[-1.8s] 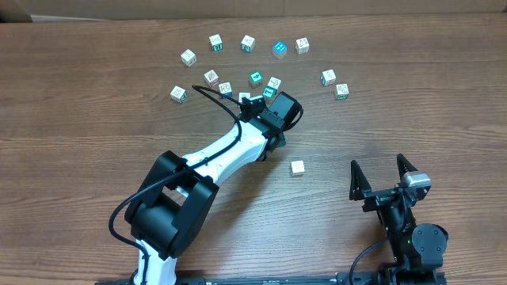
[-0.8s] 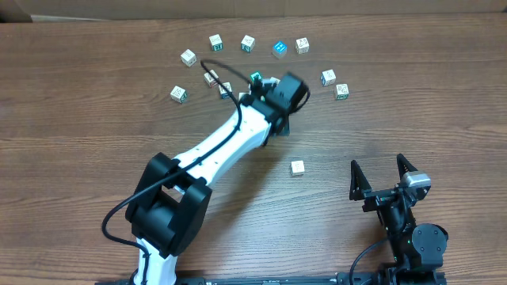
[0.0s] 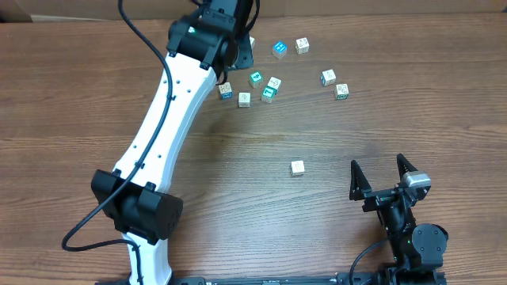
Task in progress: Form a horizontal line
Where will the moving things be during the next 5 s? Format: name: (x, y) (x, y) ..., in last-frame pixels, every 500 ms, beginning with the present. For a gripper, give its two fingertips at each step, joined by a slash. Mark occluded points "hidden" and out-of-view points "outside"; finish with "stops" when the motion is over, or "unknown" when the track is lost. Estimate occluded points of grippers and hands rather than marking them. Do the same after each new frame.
robot's left gripper: (221, 58)/(238, 55) (216, 72)/(245, 67) (212, 71)/(240, 66) (188, 63)/(216, 55) (156, 54)/(194, 39) (154, 48)/(189, 38) (184, 71)/(211, 68) (192, 69)/(217, 63) (203, 79)/(224, 73) (207, 77)/(217, 74) (206, 82)/(215, 79)

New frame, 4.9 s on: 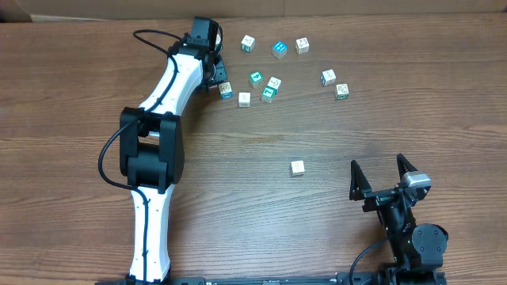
white letter block with red side: (212, 81) (201, 83) (214, 110) (239, 148) (261, 166) (262, 167) (265, 167) (268, 168) stops
robot's left gripper: (206, 80)/(216, 77) (197, 75)/(206, 72) (206, 107)/(214, 105) (239, 146)/(246, 146) (259, 162)/(265, 161) (259, 163)/(266, 163) (260, 166)/(267, 165) (266, 165)/(272, 165) (264, 166)/(275, 165) (258, 166)/(282, 164) (257, 160)/(282, 158)

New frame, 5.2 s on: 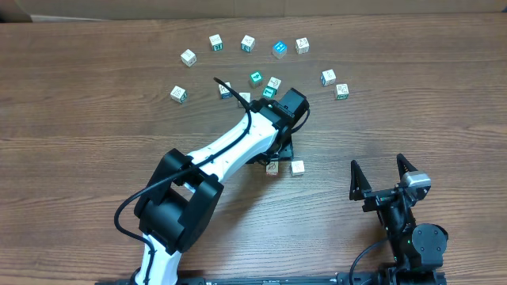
robot's left gripper: (254, 157)/(279, 154) (248, 152)/(273, 148) (241, 153)/(265, 149) (236, 157)/(254, 155) (247, 163)/(254, 162) (253, 158)/(258, 157) (258, 158)/(261, 158) (262, 161)/(264, 161) (260, 165)/(261, 165) (263, 167)/(264, 167) (264, 168)/(264, 168)

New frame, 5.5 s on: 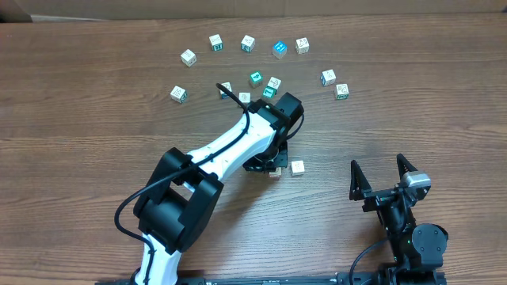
robot's left gripper: (266, 170)/(266, 170) (269, 172)/(269, 172) (269, 172)/(270, 172) (266, 169)/(267, 170) (265, 168)/(265, 168) (262, 167)/(262, 167) (262, 167)/(262, 167) (263, 168)/(263, 168) (268, 172)/(269, 172) (273, 174)/(273, 174) (272, 179)/(273, 179)

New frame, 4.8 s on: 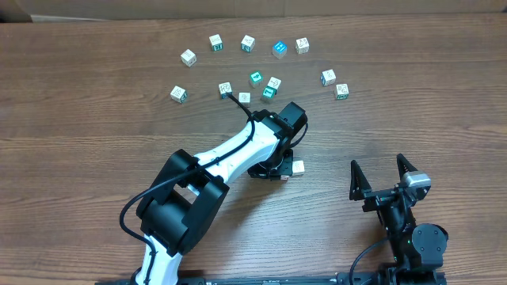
robot's left gripper: (272, 177)/(273, 177) (274, 179)/(274, 179) (276, 178)/(277, 178) (273, 182)/(274, 182) (282, 195)/(282, 195) (287, 195)/(287, 195) (287, 188)/(287, 188) (288, 186)/(288, 186) (287, 185)/(287, 185) (287, 185)/(287, 185) (281, 191)/(281, 191)

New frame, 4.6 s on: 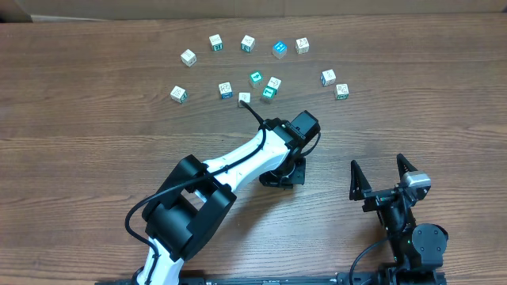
robot's left gripper: (286, 186)/(286, 186) (278, 189)/(279, 189) (260, 168)/(260, 168) (264, 168)/(264, 168) (270, 170)/(270, 170) (270, 170)/(270, 170) (270, 171)/(270, 171) (274, 171)/(274, 171) (276, 170)/(277, 170) (268, 177)/(268, 177) (280, 193)/(280, 193)

